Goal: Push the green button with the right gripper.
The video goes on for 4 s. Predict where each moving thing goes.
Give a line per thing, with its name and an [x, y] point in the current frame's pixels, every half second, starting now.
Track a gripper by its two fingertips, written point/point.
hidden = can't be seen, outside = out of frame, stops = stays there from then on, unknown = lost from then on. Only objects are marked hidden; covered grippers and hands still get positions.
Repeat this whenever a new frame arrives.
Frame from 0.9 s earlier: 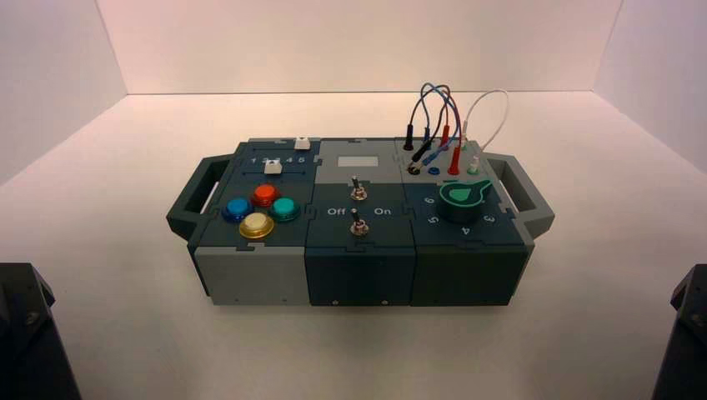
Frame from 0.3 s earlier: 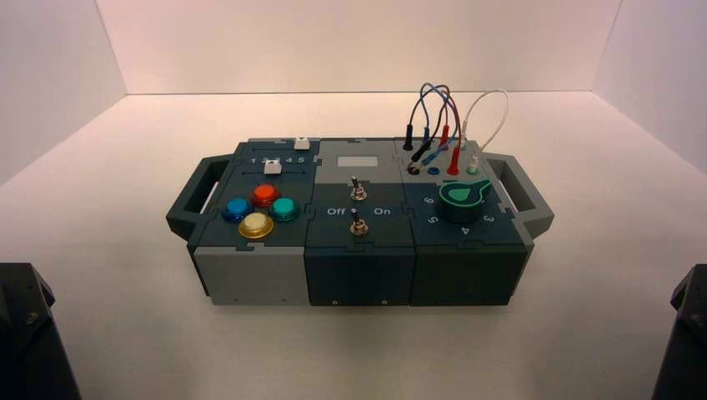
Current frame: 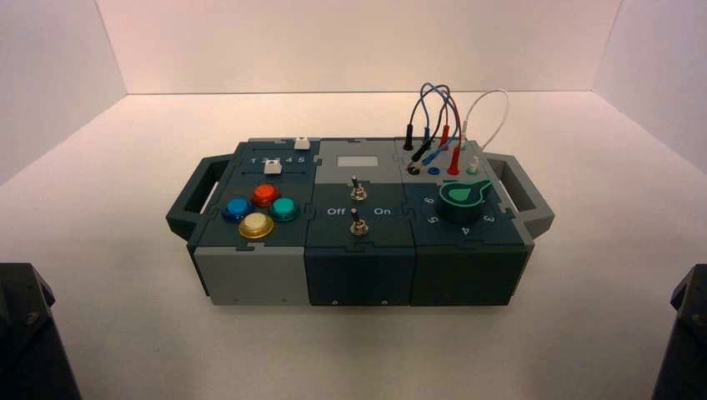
robot's left gripper: outside outside [168, 23]/[168, 23] [171, 31]/[171, 31] [131, 27]/[131, 27] [123, 19]/[123, 19] [130, 30]/[130, 30] [135, 34]/[135, 34] [139, 35]/[139, 35]
robot's right gripper: outside outside [460, 9]/[460, 9] [324, 85]/[325, 85] [281, 162]/[282, 162] [281, 187]/[282, 186] [275, 209]/[276, 209] [284, 213]/[284, 213] [278, 186]/[279, 186]

